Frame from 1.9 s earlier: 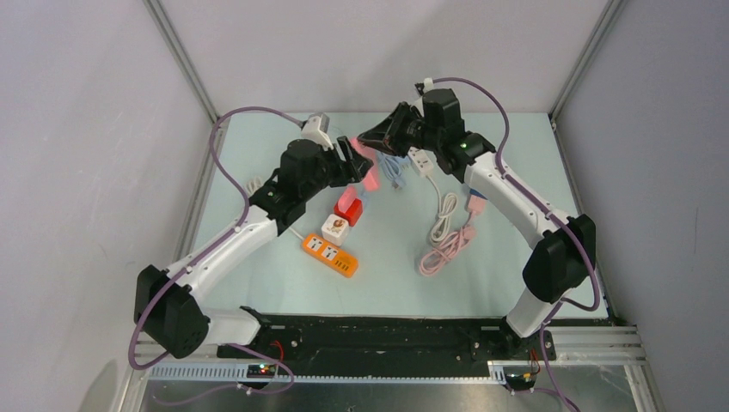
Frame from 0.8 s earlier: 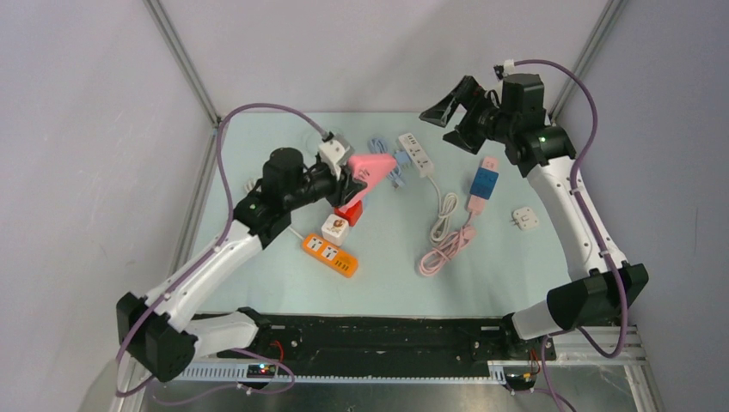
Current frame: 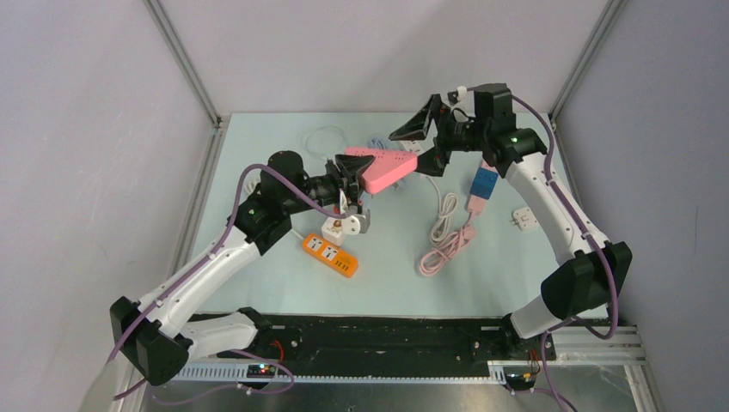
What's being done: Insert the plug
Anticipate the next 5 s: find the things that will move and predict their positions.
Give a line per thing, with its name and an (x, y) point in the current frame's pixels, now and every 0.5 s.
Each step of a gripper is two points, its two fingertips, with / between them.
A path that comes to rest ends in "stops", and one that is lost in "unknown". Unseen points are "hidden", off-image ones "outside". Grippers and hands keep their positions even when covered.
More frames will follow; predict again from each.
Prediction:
pink triangular socket: (385, 166) (380, 161) (407, 160) (423, 176) (429, 181) (436, 179) (435, 181) (407, 187) (381, 197) (356, 213) (348, 224)
white cube socket: (335, 229) (335, 229) (335, 229) (335, 229) (335, 229) (336, 227) (335, 211) (331, 198) (329, 195) stops
red cube socket with pink plug: (349, 207) (349, 207) (349, 207) (349, 207) (350, 207) (351, 206) (351, 189) (347, 176) (343, 173) stops
light blue coiled cable: (387, 163) (387, 163) (387, 163) (387, 163) (387, 163) (387, 161) (391, 152) (392, 146) stops
robot's left gripper: (375, 161)/(375, 171) (374, 155)/(374, 165) (350, 142)/(372, 177) (311, 196)/(342, 201) (322, 224)/(350, 233) (325, 226)/(343, 233) (326, 211)/(344, 218) (311, 189)/(337, 195) (292, 203)/(323, 197) (293, 256)/(317, 239) (321, 246)/(330, 239)
robot's right gripper: (390, 138)/(402, 165) (382, 156)/(385, 165) (403, 148)/(406, 158) (429, 165)/(434, 174) (434, 173)/(439, 181) (442, 170)/(447, 178) (444, 171)/(448, 179) (420, 178)/(426, 185) (373, 185)/(378, 189) (359, 206)/(363, 212) (362, 222)/(365, 227)

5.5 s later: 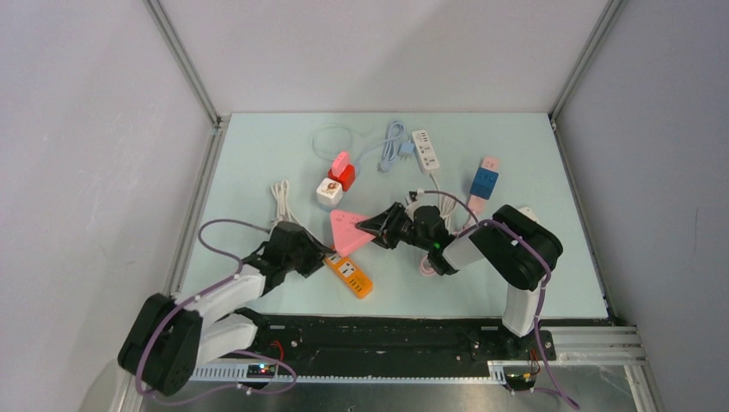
pink triangular socket: (350, 231) (346, 241) (347, 246) (355, 246) (360, 245) (360, 245) (360, 245) (360, 247) stops
robot's left gripper: (323, 261)/(332, 251) (308, 260)/(318, 248) (301, 246)/(315, 235) (318, 247)/(336, 237) (327, 241)/(344, 232) (345, 241)/(350, 239) (353, 249)/(353, 249) (353, 255)/(353, 255) (346, 257)/(346, 257) (346, 258)/(346, 258) (341, 263)/(341, 263)
robot's right gripper: (357, 224)/(360, 229) (357, 229)/(359, 235) (355, 246)/(359, 251) (363, 238)/(366, 242) (368, 242)/(369, 247) (367, 242)/(368, 247) (367, 242)/(369, 248) (365, 242)/(373, 254) (374, 258)/(391, 267) (368, 251)/(379, 250) (351, 276)/(358, 273)

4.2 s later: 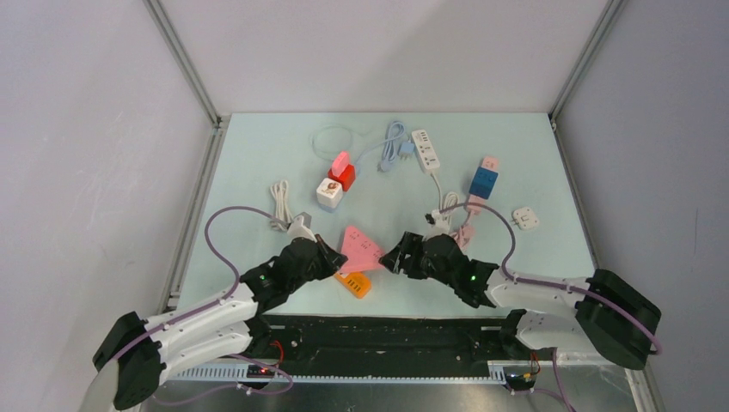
robot's left gripper: (345, 258)/(345, 258) (344, 260)/(344, 260) (342, 264)/(342, 264) (344, 262)/(344, 262) (344, 263)/(344, 263) (326, 245)/(334, 242) (295, 232)/(325, 223) (299, 236)/(330, 227) (300, 234)/(329, 225) (304, 235)/(334, 226) (305, 233)/(335, 225)
robot's right gripper: (381, 259)/(398, 262) (363, 270)/(370, 267) (351, 277)/(358, 273) (353, 272)/(359, 268) (369, 237)/(399, 231) (404, 194)/(427, 196) (393, 154)/(405, 156) (395, 146)/(418, 149) (406, 141)/(423, 145) (398, 144)/(409, 148) (395, 137)/(408, 142)

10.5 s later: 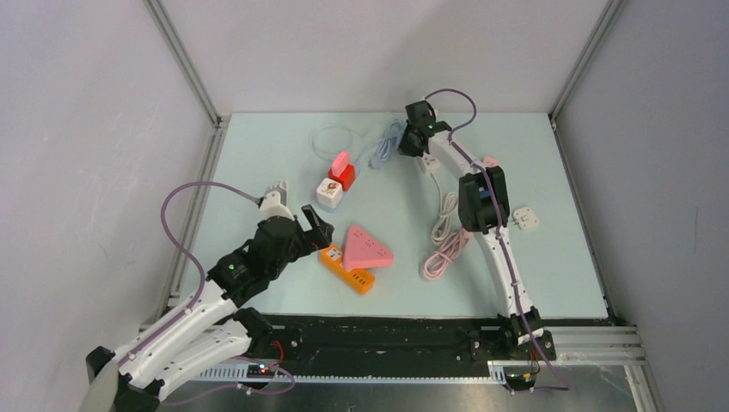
red cube socket with pink plug: (342, 172) (342, 172) (342, 172) (347, 178) (349, 180) (350, 181) (350, 182) (351, 182) (352, 187) stops
light blue charger plug: hidden (411, 171) (405, 191) (394, 205) (387, 222) (381, 221) (379, 226) (376, 232) (370, 242) (375, 187) (379, 169)
light blue coiled cable: (387, 145) (389, 146) (393, 162) (389, 190) (387, 195) (387, 194) (388, 195) (389, 196) (391, 204) (403, 212) (410, 217)
robot's left gripper: (301, 235)/(330, 226) (300, 233)/(329, 224) (317, 216)/(344, 206) (345, 214)/(369, 209) (361, 226)/(382, 219) (371, 218)/(389, 207) (378, 217)/(385, 212) (379, 221)/(384, 220) (373, 234)/(377, 236) (377, 163)/(382, 165) (381, 166)/(385, 167)
robot's right gripper: (403, 153)/(403, 153) (410, 183)/(410, 183) (407, 204)/(407, 204) (395, 219)/(395, 219) (391, 235)/(391, 235) (387, 231)/(387, 231) (383, 227)/(383, 227) (376, 224)/(399, 223) (381, 223)/(395, 220) (384, 199)/(396, 197) (392, 192)/(402, 190)

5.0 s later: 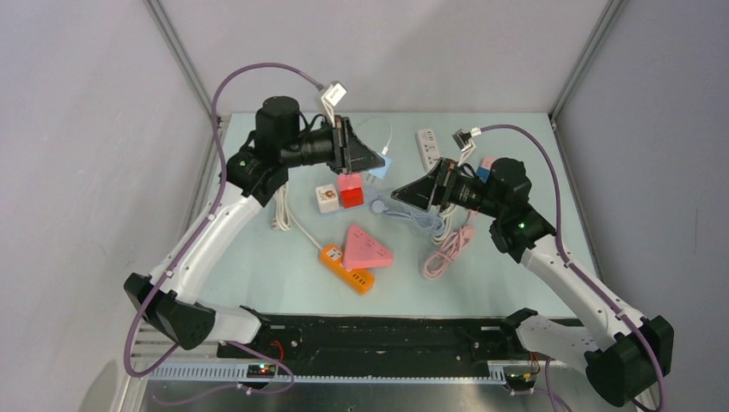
light blue charger plug: (379, 167) (375, 197) (373, 205) (371, 207) (369, 209) (368, 203) (367, 200) (366, 200) (364, 205) (363, 205) (371, 215)
robot's left gripper: (380, 159)/(384, 161) (380, 188)/(382, 191) (379, 197)/(381, 200) (377, 202)/(379, 204) (376, 203)/(377, 206) (372, 197)/(375, 204) (367, 201)/(369, 206) (366, 207)/(366, 209) (364, 211)/(365, 214) (364, 211)/(364, 215) (344, 233)/(356, 237)
robot's right gripper: (392, 192)/(404, 191) (386, 194)/(390, 194) (382, 197)/(383, 196) (378, 206)/(378, 203) (374, 212)/(373, 209) (370, 205)/(370, 202) (370, 202)/(370, 200) (369, 203)/(371, 194) (362, 200)/(364, 192) (361, 203)/(362, 200) (373, 213)/(377, 211)

